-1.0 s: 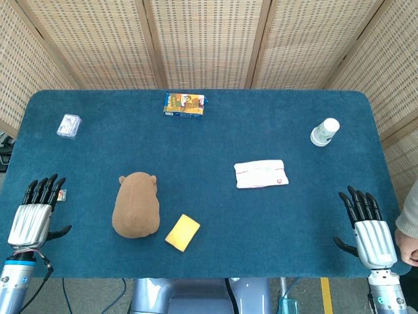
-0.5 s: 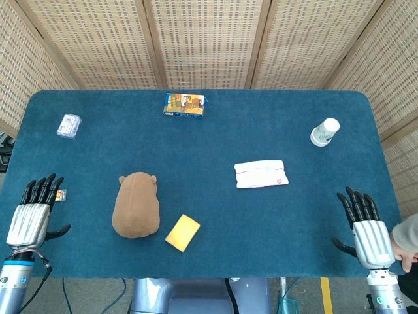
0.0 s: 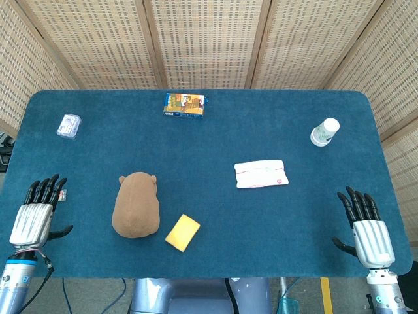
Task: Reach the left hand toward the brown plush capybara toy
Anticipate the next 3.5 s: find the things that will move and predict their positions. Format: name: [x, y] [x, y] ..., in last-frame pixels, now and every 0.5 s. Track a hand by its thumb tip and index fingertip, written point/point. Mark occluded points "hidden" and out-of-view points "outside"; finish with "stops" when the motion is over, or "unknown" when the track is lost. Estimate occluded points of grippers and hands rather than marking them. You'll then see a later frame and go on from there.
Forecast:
left robot hand: [73, 226]/[67, 178] [79, 220]/[72, 179] [87, 200]/[86, 180] [92, 173]/[92, 162] [105, 176]/[106, 169] [114, 176]/[115, 172] [123, 178]/[124, 174] [124, 180]/[125, 176]
right robot hand: [332, 239]/[338, 192] [333, 238]/[338, 192] [332, 235]/[338, 190] [331, 234]/[337, 190] [335, 232]/[342, 187] [337, 231]/[345, 186] stops

